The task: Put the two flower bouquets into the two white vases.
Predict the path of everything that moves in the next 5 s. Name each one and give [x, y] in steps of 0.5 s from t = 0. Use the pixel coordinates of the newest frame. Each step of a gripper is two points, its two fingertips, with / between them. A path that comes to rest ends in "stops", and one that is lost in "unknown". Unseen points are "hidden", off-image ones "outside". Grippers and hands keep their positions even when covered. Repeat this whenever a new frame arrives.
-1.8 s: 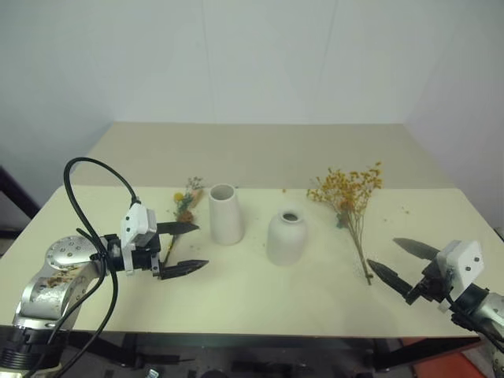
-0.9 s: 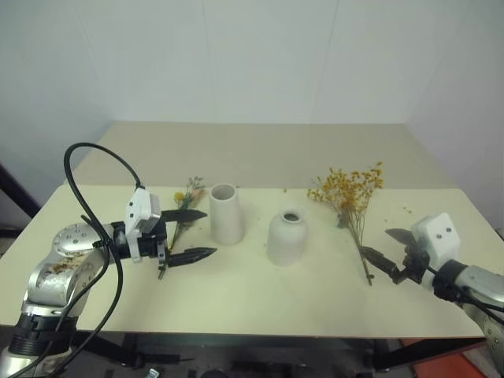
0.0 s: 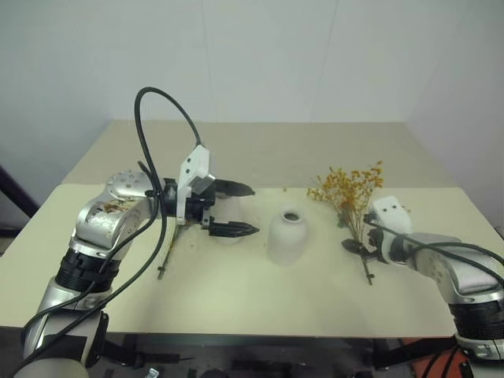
yellow flower bouquet: [349, 205] [346, 200] [379, 107] [355, 65] [318, 73] [291, 99] [260, 131] [257, 139] [263, 140] [265, 141] [268, 140]
left gripper: [255, 193]/[259, 230] [262, 192]/[265, 229] [258, 192]/[262, 228] [256, 194]/[261, 229] [257, 195]/[261, 230] [257, 195]/[261, 230] [257, 195]/[260, 229] [263, 193]/[266, 230] [273, 192]/[277, 230] [274, 192]/[276, 230] [267, 192]/[273, 227]
right gripper: [368, 235]/[341, 243] [358, 234]/[353, 238] [354, 166]/[351, 169] [318, 135]/[314, 136] [286, 145]/[282, 147] [297, 164]/[284, 171] [325, 179]/[297, 195] [337, 183]/[306, 202] [337, 186]/[306, 204] stops

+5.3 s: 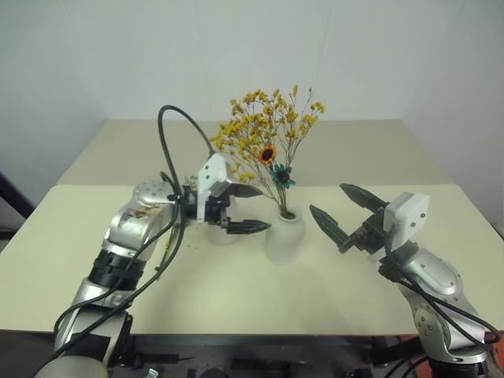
yellow flower bouquet: [269, 140] [282, 147] [305, 165] [306, 166] [306, 167] [312, 168] [312, 168] [313, 168] [313, 168] [301, 157] [299, 161]
mixed bouquet with pine cone: [181, 218] hidden hidden [181, 218] [181, 218] [181, 218] [181, 218] [176, 203] [168, 186] [183, 131] [195, 114]
left gripper: [263, 193]/[272, 225] [274, 189]/[286, 223] [276, 188]/[295, 227] [228, 213]/[234, 246] [184, 221]/[202, 247] [176, 226]/[199, 232] [176, 232]/[198, 239] [176, 223]/[188, 229] [173, 211]/[176, 217] [186, 164]/[187, 168] [197, 152]/[198, 155]
right gripper: [339, 185]/[310, 205] [343, 189]/[314, 210] [347, 200]/[320, 224] [339, 224]/[318, 252] [306, 236]/[292, 273] [295, 230]/[283, 265] [292, 231]/[280, 266] [293, 230]/[280, 265] [294, 229]/[280, 265] [297, 214]/[278, 247] [298, 215]/[278, 248]

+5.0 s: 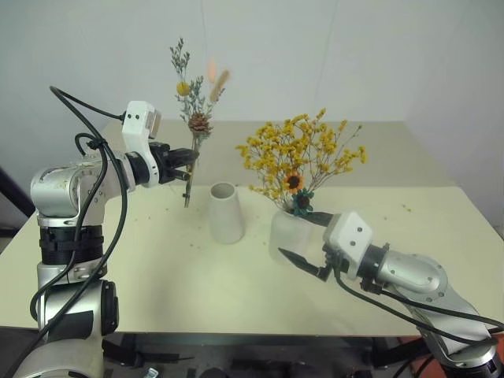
yellow flower bouquet: [299, 161] [303, 164] [304, 166] [295, 160] [303, 158] [310, 159] [310, 160] [311, 160] [313, 161] stops
mixed bouquet with pine cone: [195, 114] [213, 106] [230, 99] [233, 101] [243, 94] [247, 89] [243, 88] [240, 91] [240, 112] [242, 133] [231, 138]
left gripper: [197, 152]/[198, 155] [211, 147]/[212, 150] [223, 143]/[225, 146] [225, 145]/[226, 148] [235, 140]/[237, 144] [240, 137]/[242, 140] [238, 136]/[239, 139] [237, 139]/[238, 142] [234, 154]/[238, 158] [223, 154]/[239, 166] [203, 159]/[225, 179]
right gripper: [298, 215]/[278, 248] [298, 220]/[277, 252] [295, 223]/[273, 255] [289, 219]/[267, 247] [292, 218]/[269, 246] [292, 219]/[269, 246] [288, 218]/[265, 244] stops

